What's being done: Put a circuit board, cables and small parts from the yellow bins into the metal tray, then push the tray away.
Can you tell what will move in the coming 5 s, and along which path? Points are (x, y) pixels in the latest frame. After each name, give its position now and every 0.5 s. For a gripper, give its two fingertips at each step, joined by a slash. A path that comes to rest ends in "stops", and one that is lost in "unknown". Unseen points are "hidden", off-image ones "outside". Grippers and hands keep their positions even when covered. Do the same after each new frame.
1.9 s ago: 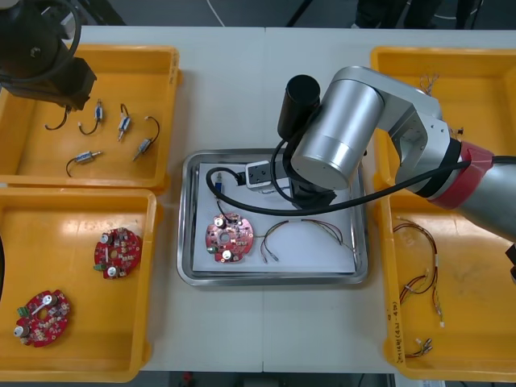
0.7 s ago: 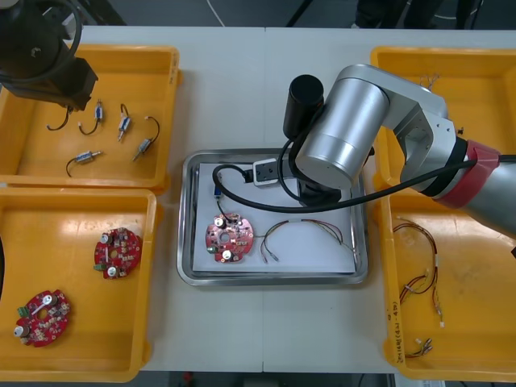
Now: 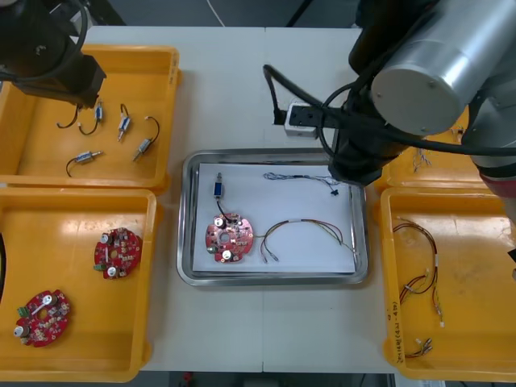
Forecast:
small solenoid with black wire: (75, 110) (126, 133) (178, 155) (208, 173) (225, 188) (235, 196) (240, 198) stops
robot's left gripper: (90, 106)/(81, 104) (130, 115)/(121, 113) (193, 143)/(184, 142) (231, 174)/(222, 172) (242, 190)/(234, 188) (246, 193)/(238, 190) (255, 195)/(231, 188) (252, 184)/(227, 178) (205, 152)/(176, 148) (147, 118)/(117, 120) (91, 123)/(61, 124)
robot's right gripper: (336, 177)/(341, 149) (364, 176)/(383, 154) (416, 197)/(443, 188) (473, 200)/(505, 196) (497, 214)/outside (497, 220)/outside (498, 224)/outside (496, 226)/outside (480, 230)/(511, 229) (421, 216)/(447, 205) (368, 226)/(388, 206)

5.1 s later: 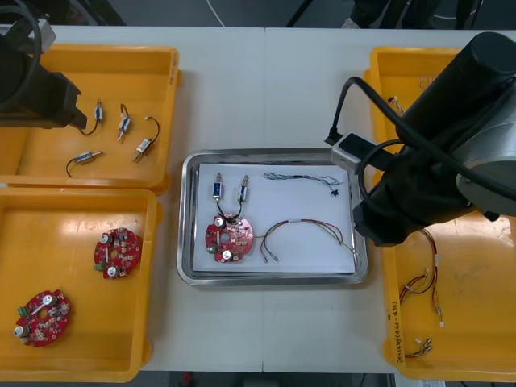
metal tray: (272, 217) (272, 217) (272, 217) (272, 217) (272, 217) (272, 217) (272, 217) (270, 214) (271, 205) (273, 192) (272, 178)
red circuit board: (230, 238) (230, 238) (230, 238) (230, 238) (230, 238) (230, 238) (230, 238) (227, 238) (228, 228) (232, 212) (232, 198)
small solenoid with black wire: (240, 198) (240, 198) (240, 198) (240, 198) (240, 198) (240, 198) (240, 198) (238, 197) (238, 188) (244, 174) (245, 161)
small solenoid with black wire: (218, 193) (218, 193) (218, 193) (218, 193) (218, 193) (218, 193) (218, 193) (215, 194) (215, 184) (221, 171) (222, 157)
twisted grey cable: (303, 180) (303, 180) hidden (303, 180) (303, 180) (303, 180) (303, 180) (300, 176) (300, 167) (304, 158) (306, 146)
red, black and yellow cable: (303, 233) (303, 233) hidden hidden hidden (303, 233) (303, 233) (301, 230) (301, 220) (304, 209) (304, 199)
robot's left gripper: (82, 126)/(52, 126) (48, 158)/(17, 160) (40, 174)/(9, 177) (40, 183)/(10, 183) (36, 197)/(5, 197) stops
robot's right gripper: (359, 229)/(379, 208) (309, 252)/(317, 222) (277, 262)/(276, 232) (282, 282)/(277, 253) (284, 291)/(279, 263) (279, 301)/(276, 273) (276, 298)/(274, 271) (273, 282)/(273, 274) (275, 272)/(275, 264) (276, 256)/(276, 248) (273, 242)/(274, 235)

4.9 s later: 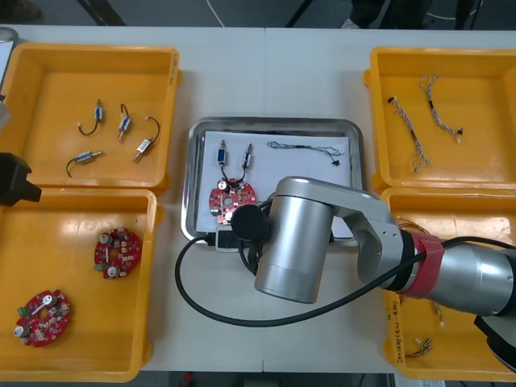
metal tray: (272, 181) (271, 166) (269, 150) (267, 137) (266, 126) (264, 115) (262, 106) (264, 97) (266, 86) stops
red circuit board: (232, 201) (231, 185) (229, 168) (227, 156) (227, 143) (225, 133) (223, 123) (223, 114) (226, 106) stops
small solenoid with black wire: (245, 164) (244, 149) (242, 135) (241, 122) (242, 110) (240, 100) (237, 92) (237, 83) (239, 74) stops
small solenoid with black wire: (223, 160) (221, 145) (220, 130) (219, 118) (220, 104) (218, 96) (215, 88) (216, 79) (218, 71) stops
twisted grey cable: (306, 149) (304, 136) (302, 123) (300, 113) (301, 101) (298, 91) (294, 82) (293, 73) (294, 64) stops
red, black and yellow cable: (304, 199) hidden hidden (296, 152) (297, 145) (294, 134) (292, 124) (292, 114) (293, 105) stops
robot's right gripper: (275, 245)/(275, 238) (269, 230)/(269, 223) (269, 210)/(270, 204) (265, 196)/(266, 189) (264, 184)/(264, 178) (261, 171)/(261, 165) (260, 162)/(260, 156) (260, 151)/(261, 145) (263, 140)/(263, 134) (264, 145)/(265, 128) (267, 155)/(271, 132)

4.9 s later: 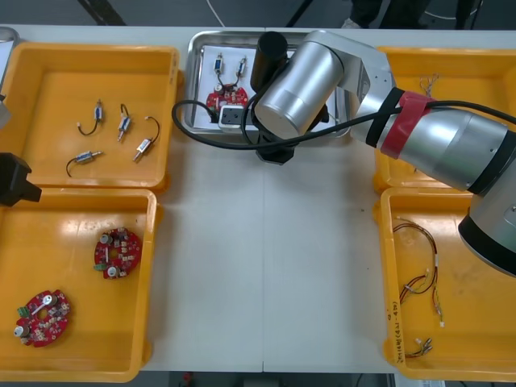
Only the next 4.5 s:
robot's right gripper: (267, 153)/(271, 130) (260, 169)/(267, 144) (295, 182)/(313, 160) (340, 169)/(363, 151) (417, 175)/(445, 165) (474, 196)/(505, 192) (491, 219)/outside (493, 229)/outside stops

